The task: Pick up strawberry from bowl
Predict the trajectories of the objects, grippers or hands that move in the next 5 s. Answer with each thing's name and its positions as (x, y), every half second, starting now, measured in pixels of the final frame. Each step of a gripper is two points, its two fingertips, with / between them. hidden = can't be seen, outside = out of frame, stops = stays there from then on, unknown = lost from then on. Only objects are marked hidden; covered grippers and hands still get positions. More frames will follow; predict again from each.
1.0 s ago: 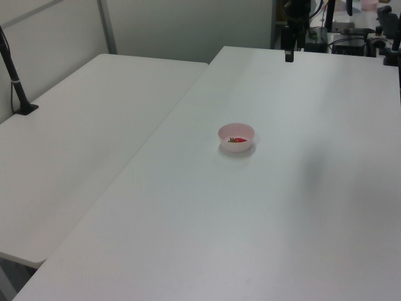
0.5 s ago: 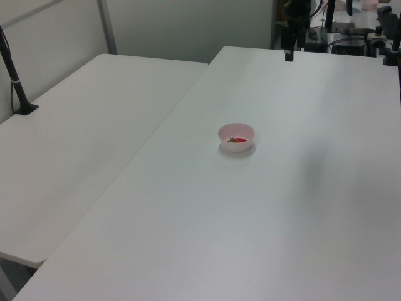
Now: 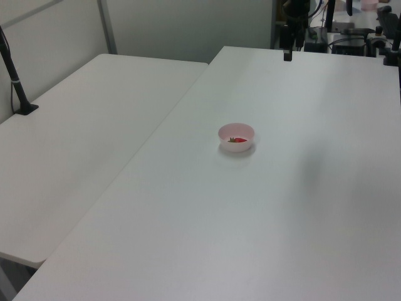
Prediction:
red strawberry: (237, 142) (237, 142) (237, 142) (237, 142) (237, 142) (237, 142) (238, 142) (240, 141) (239, 137) (238, 127) (249, 112)
gripper: (299, 48)/(288, 61) (282, 66)/(273, 80) (257, 93)/(248, 108) (248, 103)/(243, 118) (245, 114)/(247, 128) (241, 123)/(243, 136) (238, 130)/(239, 142) (238, 135)/(239, 146) (239, 138)/(239, 146) (236, 126)/(236, 134) (249, 108)/(248, 115)

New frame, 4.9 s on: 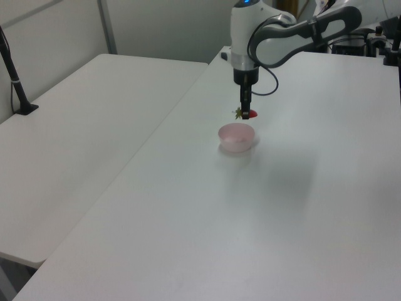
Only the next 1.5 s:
red strawberry: (247, 114) (260, 102) (263, 105) (264, 107)
gripper: (246, 111)/(246, 118) (261, 100)/(259, 107) (263, 102)/(261, 112) (266, 76)/(262, 90)

